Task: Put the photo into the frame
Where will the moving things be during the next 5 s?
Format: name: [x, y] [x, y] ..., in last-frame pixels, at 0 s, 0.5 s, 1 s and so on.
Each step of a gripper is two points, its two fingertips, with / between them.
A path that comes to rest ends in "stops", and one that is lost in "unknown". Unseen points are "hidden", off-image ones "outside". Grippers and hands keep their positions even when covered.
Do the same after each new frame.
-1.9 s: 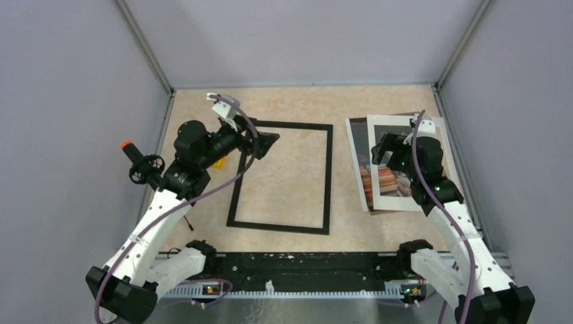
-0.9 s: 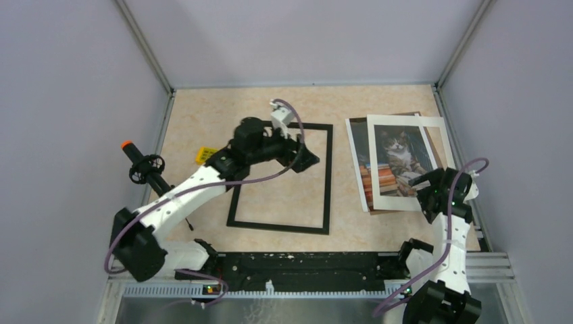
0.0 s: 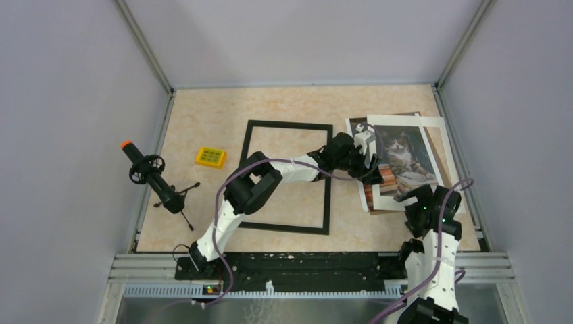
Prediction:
robot's left gripper: [368, 171]/[383, 180] [368, 170]/[383, 179] [366, 167]/[381, 176] [366, 168]/[381, 176] [366, 168]/[381, 176] [367, 169]/[381, 177] [367, 169]/[381, 177] [363, 143]/[379, 156] [325, 138]/[342, 154] [343, 159]/[362, 170] [377, 154]/[392, 164]
robot's right gripper: [396, 198]/[406, 222] [390, 193]/[399, 215] [391, 185]/[398, 207] [399, 179]/[404, 201] [408, 181]/[408, 200] [415, 177]/[413, 187] [414, 180]/[413, 186] [430, 154]/[428, 161] [475, 85]/[472, 93] [429, 148]/[427, 156] [428, 150]/[438, 169]

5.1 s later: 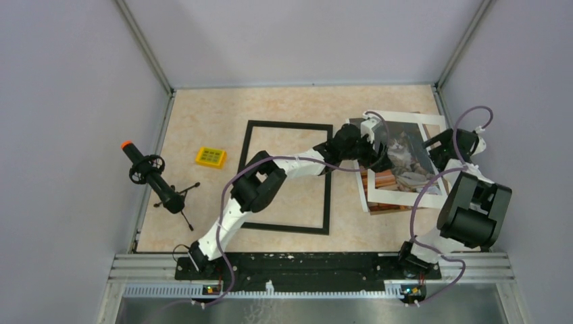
white mat board: [410, 159] [410, 159] [410, 159] [410, 159] [399, 162] [395, 165] [391, 167] [390, 167] stops
cat photo: [393, 161] [393, 161] [393, 161] [393, 161] [383, 163] [380, 164] stops
brown backing board: [397, 162] [397, 162] [397, 162] [397, 162] [388, 165] [385, 166] stops
clear plastic sheet: [406, 158] [406, 158] [406, 158] [406, 158] [396, 160] [392, 162] [388, 164] stops
robot's left gripper: [378, 155]/[394, 165] [370, 154]/[387, 163] [366, 156]/[384, 164] [367, 156]/[384, 164] [360, 152]/[378, 161] [358, 153]/[376, 161] [357, 152]/[375, 159] [355, 151]/[372, 154] stops
robot's right gripper: [426, 145]/[438, 163] [407, 130]/[425, 145] [417, 112]/[438, 123] [417, 121]/[437, 131] [405, 139]/[423, 153] [431, 165]/[445, 187] [437, 168]/[445, 190] [428, 164]/[433, 183] [430, 175]/[438, 196] [423, 169]/[429, 187] [424, 162]/[429, 179]

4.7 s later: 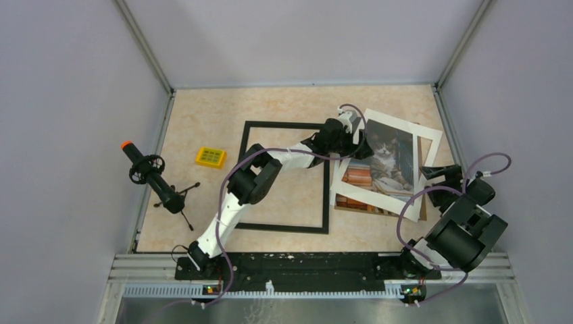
white mat board: [389, 163] [388, 162] [388, 162] [388, 162] [386, 160] [383, 157] [382, 155] stops
clear plastic sheet: [387, 162] [386, 161] [386, 161] [386, 161] [384, 160] [382, 157] [382, 155] stops
robot's right gripper: [422, 167]/[426, 185] [426, 159]/[432, 175] [422, 154]/[430, 172] [426, 172]/[432, 191] [422, 167]/[427, 185] [422, 159]/[424, 175] [420, 152]/[424, 166] [422, 151]/[426, 166] [424, 146]/[427, 162] [429, 133]/[432, 148] [425, 137]/[428, 153]

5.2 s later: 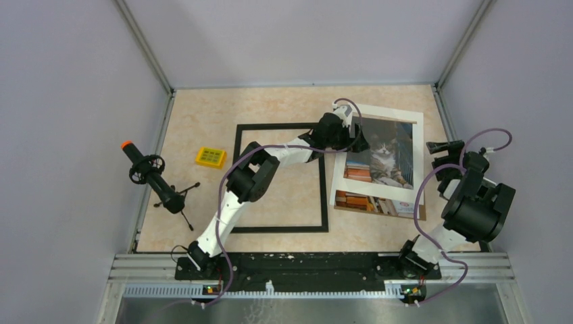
clear plastic sheet: [380, 152] [380, 151] [380, 150] [379, 150] [379, 150] [379, 152] [379, 152] [379, 152] [379, 150] [378, 148] [381, 131]
robot's left gripper: [350, 145]/[368, 147] [350, 145]/[368, 147] [350, 145]/[368, 146] [350, 145]/[368, 147] [350, 145]/[368, 147] [350, 145]/[368, 146] [350, 145]/[368, 146] [350, 145]/[368, 146] [350, 145]/[368, 146] [352, 151]/[370, 157] [333, 154]/[351, 162]
robot's right gripper: [429, 143]/[433, 161] [424, 147]/[429, 164] [421, 143]/[423, 158] [424, 134]/[426, 148] [416, 129]/[418, 143] [431, 148]/[435, 166] [422, 149]/[424, 166] [420, 137]/[420, 152] [411, 138]/[411, 150] [406, 151]/[406, 152] [422, 109]/[422, 109]

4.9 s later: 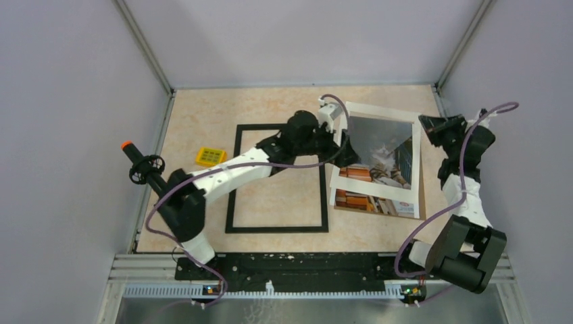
black picture frame: [278, 177] [278, 177] [278, 177] [290, 187] stops
clear plastic sheet: [381, 136] [387, 97] [374, 86] [372, 82] [331, 67] [321, 114] [324, 154] [323, 159] [324, 160] [325, 162] [325, 167]
robot's left gripper: [342, 150]/[360, 159] [290, 199]/[310, 204] [316, 219]/[334, 223] [342, 218]/[360, 226] [290, 184]/[312, 195] [259, 177]/[282, 186] [275, 178]/[298, 179] [291, 201]/[303, 186] [313, 208]/[318, 194] [322, 193]/[322, 187] [315, 187]/[315, 187]
robot's right gripper: [421, 116]/[421, 116] [404, 72]/[404, 73] [395, 52]/[395, 53] [391, 48]/[391, 48] [345, 25]/[345, 26] [340, 86]/[340, 86] [360, 154]/[360, 154] [366, 160]/[367, 160] [367, 159]/[367, 159] [373, 162]/[373, 162] [366, 161]/[376, 174]

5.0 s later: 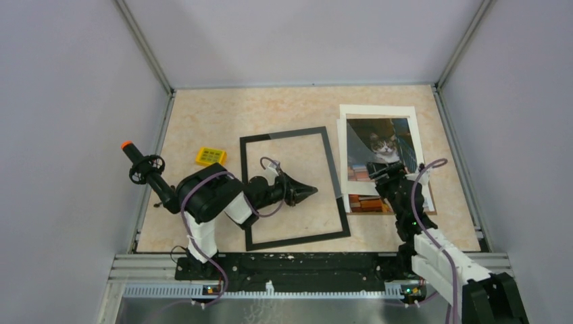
clear plastic sheet: [326, 166] [312, 172] [301, 179] [298, 183] [294, 183] [293, 184] [291, 185] stops
robot's left gripper: [316, 187]/[316, 187] [283, 190]/[283, 190] [272, 199]/[272, 199] [269, 204]/[269, 204] [269, 205]/[269, 205] [268, 206]/[268, 206] [260, 209]/[269, 201] [247, 206]/[263, 193] [241, 200]/[258, 187] [246, 192]/[262, 179] [239, 188]/[256, 176]
robot's right gripper: [367, 161]/[375, 173] [358, 170]/[374, 176] [342, 176]/[352, 183] [338, 179]/[342, 185] [334, 174]/[335, 176] [326, 174]/[328, 177] [322, 181]/[322, 181] [321, 183]/[321, 183] stops

